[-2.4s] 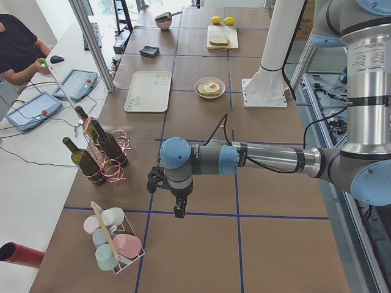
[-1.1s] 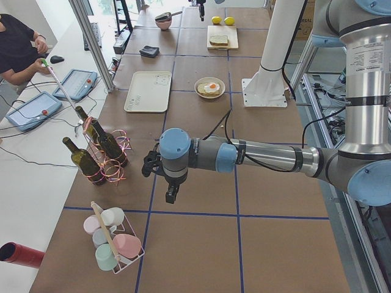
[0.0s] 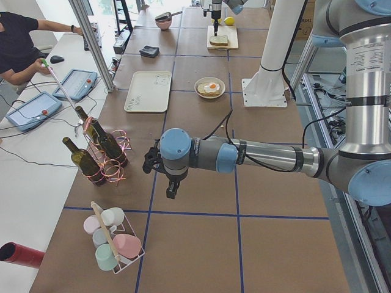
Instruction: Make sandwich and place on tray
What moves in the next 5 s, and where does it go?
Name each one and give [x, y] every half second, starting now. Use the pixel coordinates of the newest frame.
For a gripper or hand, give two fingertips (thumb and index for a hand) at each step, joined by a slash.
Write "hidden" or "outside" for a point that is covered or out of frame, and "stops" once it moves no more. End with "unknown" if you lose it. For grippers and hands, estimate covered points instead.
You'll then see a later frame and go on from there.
plain bread slice: [219, 40] [219, 40] [219, 40] [219, 40] [219, 40] [216, 44] [212, 61] [210, 71] [209, 80] [209, 85] [209, 85]
human hand on the left: [45, 62]/[51, 70] [45, 62]/[50, 69] [50, 55]/[55, 59] [55, 52]/[60, 55] [57, 55]/[64, 59] stops
robot's left gripper: [174, 193]/[181, 172] [174, 193]/[181, 172] [174, 193]/[181, 172] [174, 193]/[181, 172] [174, 193]/[181, 172] [174, 193]/[181, 172] [174, 193]/[181, 172] [174, 193]/[181, 172] [174, 193]/[181, 172] [173, 188]/[181, 167] [177, 162]/[183, 144]
robot's right gripper: [217, 39]/[217, 36] [219, 40]/[219, 37] [220, 41]/[220, 39] [220, 41]/[220, 40] [221, 41]/[221, 40] [218, 43]/[218, 43] [212, 60]/[212, 60] [213, 78]/[213, 78] [211, 82]/[211, 82] [210, 83]/[211, 82] [207, 75]/[209, 74]

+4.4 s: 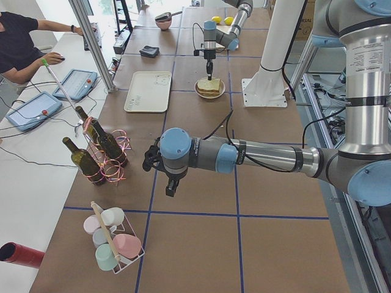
plain bread slice: [209, 85] [209, 85] [209, 85] [209, 85] [209, 85] [209, 85] [208, 84] [206, 81] [201, 77] [175, 74] [159, 78]
white plate with egg toast: [210, 88] [210, 88] [210, 88] [210, 88] [210, 88] [210, 88] [209, 87] [207, 83] [202, 80] [176, 76] [159, 81]
human hand on the right: [80, 34]/[85, 35] [80, 34]/[85, 35] [80, 34]/[85, 35] [77, 35]/[83, 35] [63, 41]/[70, 36] [55, 46]/[61, 43] [50, 48]/[55, 48] stops
robot's left gripper: [173, 190]/[180, 170] [174, 172]/[181, 153] [190, 129]/[191, 113] [209, 104]/[208, 96] [213, 102]/[212, 95] [213, 102]/[212, 97] [213, 100]/[212, 97] [213, 98]/[212, 97] [209, 89]/[209, 89] [188, 83]/[187, 82] [164, 89]/[163, 88]
robot's right gripper: [211, 83]/[211, 83] [208, 79]/[210, 79] [200, 60]/[203, 60] [197, 54]/[200, 53] stops

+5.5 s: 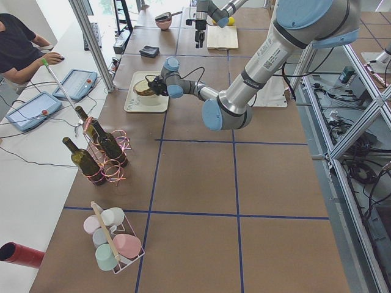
robot's left gripper: [159, 95]/[159, 95] [159, 94]/[159, 93] [163, 93]/[162, 92] [167, 96]/[163, 91] [177, 97]/[174, 93] [189, 119]/[188, 114] [184, 157]/[187, 151] [175, 188]/[179, 180] [177, 186]/[181, 177] [184, 198]/[190, 178] [192, 208]/[197, 186]
robot's right gripper: [199, 51]/[202, 51] [199, 51]/[202, 50] [199, 51]/[202, 50] [199, 51]/[202, 50] [197, 47]/[200, 47] [192, 35]/[195, 33] [192, 18]/[192, 14] [198, 6]/[196, 2] [203, 4]/outside [208, 7]/[207, 3] [208, 9]/[206, 5]

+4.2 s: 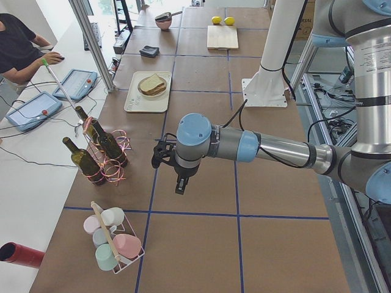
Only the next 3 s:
robot's left gripper: [180, 190]/[184, 177] [188, 203]/[193, 182] [192, 209]/[196, 188] [186, 208]/[192, 187] [181, 201]/[187, 180] [191, 198]/[196, 177] [200, 198]/[205, 177]

